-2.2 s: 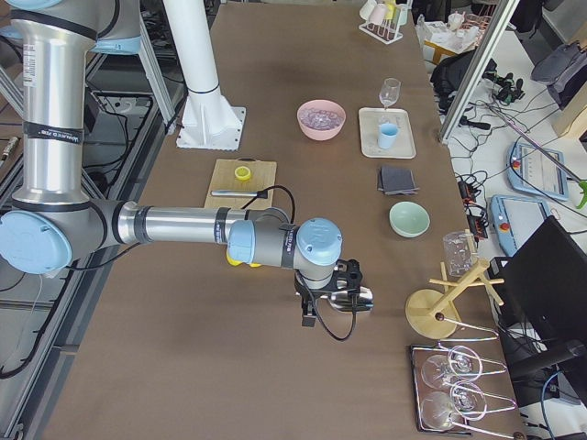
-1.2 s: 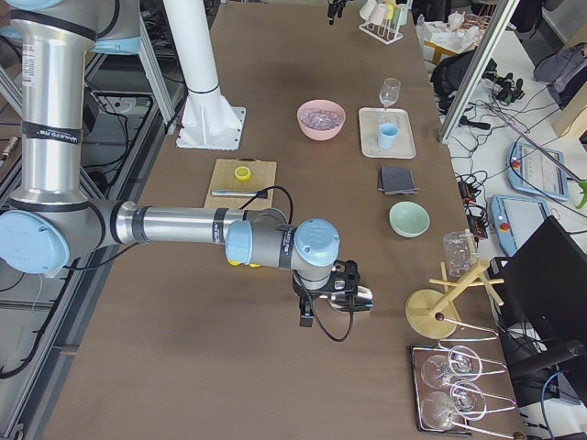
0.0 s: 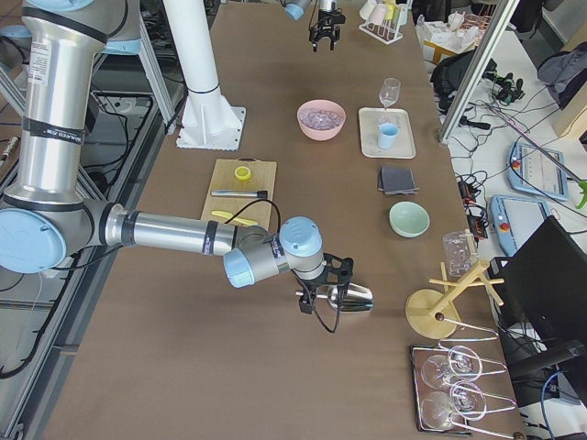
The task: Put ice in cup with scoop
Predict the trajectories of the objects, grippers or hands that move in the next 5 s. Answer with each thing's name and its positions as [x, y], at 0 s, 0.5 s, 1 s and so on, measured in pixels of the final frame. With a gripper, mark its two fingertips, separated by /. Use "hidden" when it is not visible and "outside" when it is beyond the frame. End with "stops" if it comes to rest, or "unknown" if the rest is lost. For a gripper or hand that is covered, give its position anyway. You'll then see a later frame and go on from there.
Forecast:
metal scoop: [345, 297] [345, 297] [345, 297] [345, 297] [345, 297] [345, 296] [342, 291] [340, 286] [342, 273] [345, 258] [351, 228]
robot's left gripper: [329, 52]/[314, 54] [325, 67]/[309, 67] [328, 76]/[310, 76] [331, 85]/[313, 84] [328, 94]/[310, 94] [329, 101]/[311, 102] [330, 106]/[311, 107] [325, 109]/[306, 110] stops
robot's right gripper: [320, 277]/[312, 306] [314, 274]/[309, 302] [309, 275]/[305, 301] [305, 280]/[302, 306] [304, 286]/[302, 310] [305, 285]/[303, 307] [304, 290]/[302, 302] [300, 284]/[300, 291] [297, 272]/[298, 279] [302, 269]/[304, 275] [316, 251]/[321, 255]

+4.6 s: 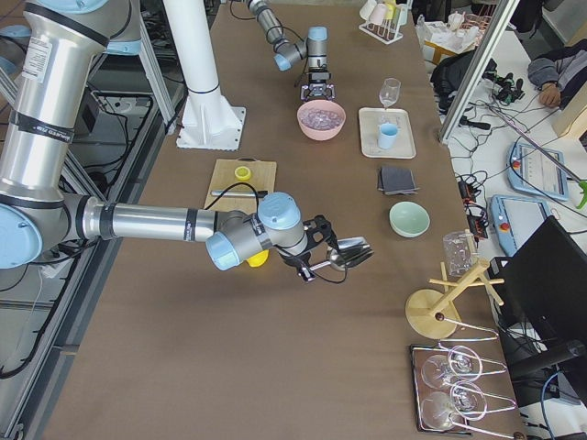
metal scoop: [346, 255] [352, 223] [345, 190] [339, 162] [333, 143] [329, 135] [327, 126] [327, 116] [325, 115] [323, 116] [321, 117]
robot's right gripper: [304, 270]/[307, 276] [321, 245]/[326, 249] [339, 214]/[346, 215] [335, 184]/[343, 185] [330, 169]/[337, 169] [326, 163]/[333, 163] [321, 141]/[328, 141] [323, 124]/[330, 124] [324, 122]/[330, 122] [321, 121]/[327, 121] [318, 123]/[324, 123]

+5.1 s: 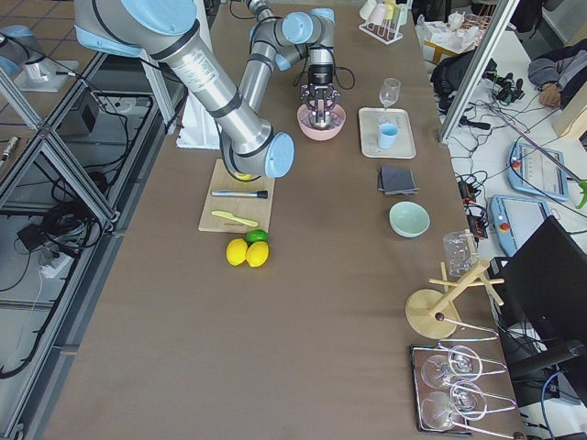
robot's right gripper: [317, 123]/[323, 123] [317, 122]/[323, 122] [317, 122]/[322, 122] [319, 123]/[324, 123] [320, 124]/[326, 124] [321, 127]/[326, 126] [320, 133]/[325, 132] [319, 135]/[324, 134] [319, 138]/[324, 137] [318, 143]/[323, 142] [317, 146]/[322, 145]

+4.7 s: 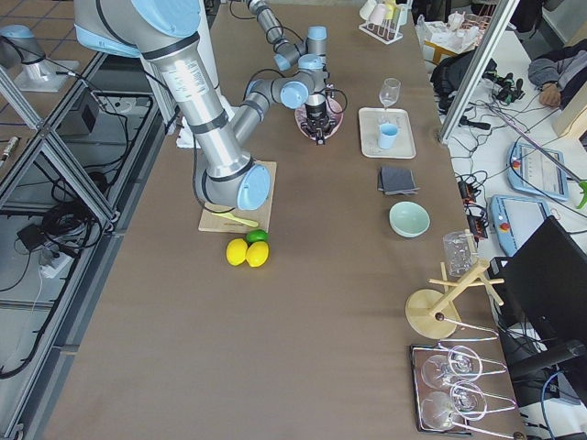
metal scoop: [316, 120] [317, 118] [317, 116] [324, 116] [335, 118] [350, 123] [368, 134] [376, 134] [381, 132] stops
robot's left gripper: [326, 112]/[307, 113] [326, 112]/[307, 113] [326, 112]/[307, 113] [326, 112]/[307, 113] [326, 110]/[308, 111] [327, 106]/[309, 106] [328, 101]/[310, 101] [327, 97]/[309, 96] [325, 87]/[307, 86] [325, 79]/[306, 78] [331, 60]/[313, 60]
robot's right gripper: [318, 144]/[323, 143] [315, 147]/[320, 147] [310, 144]/[315, 144] [311, 138]/[316, 138] [318, 142]/[323, 143] [325, 147]/[330, 150] [334, 157]/[338, 160] [352, 152]/[355, 156] [357, 145]/[360, 148] [353, 142]/[357, 146] [351, 143]/[355, 146]

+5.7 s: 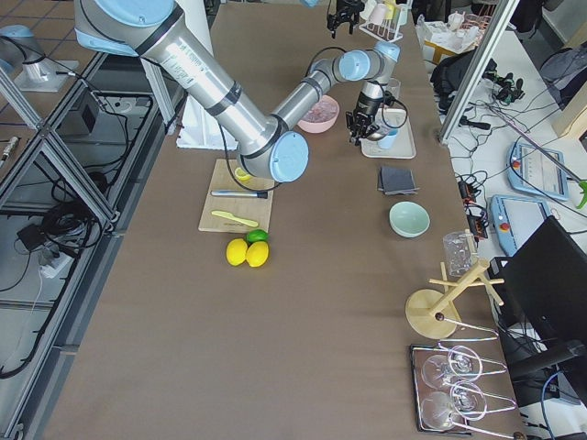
robot's left gripper: [347, 37]/[331, 41] [352, 16]/[341, 23] outside/[342, 6] outside stops
robot's right gripper: [351, 142]/[355, 145] [351, 143]/[356, 146] [351, 142]/[355, 145] [351, 139]/[355, 142] [351, 142]/[355, 144] [352, 137]/[356, 140] [354, 138]/[358, 140] [353, 137]/[358, 139] [355, 135]/[359, 137] [356, 131]/[361, 133] [356, 127]/[361, 130]

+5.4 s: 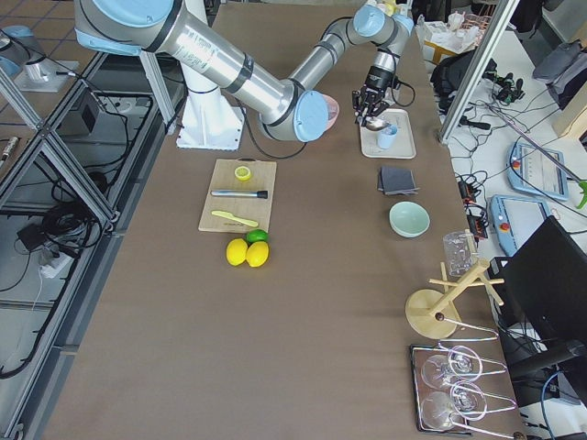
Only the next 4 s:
metal scoop: [375, 124] [378, 149] [368, 200] [356, 250] [355, 263] [355, 276] [350, 275] [344, 271] [342, 270]
robot's right gripper: [356, 126]/[361, 128] [353, 147]/[358, 150] [330, 209]/[332, 214] [301, 253]/[302, 259] [307, 283]/[307, 289] [308, 278]/[308, 284] [306, 269]/[306, 274] [304, 263]/[304, 274] [304, 253]/[305, 270]

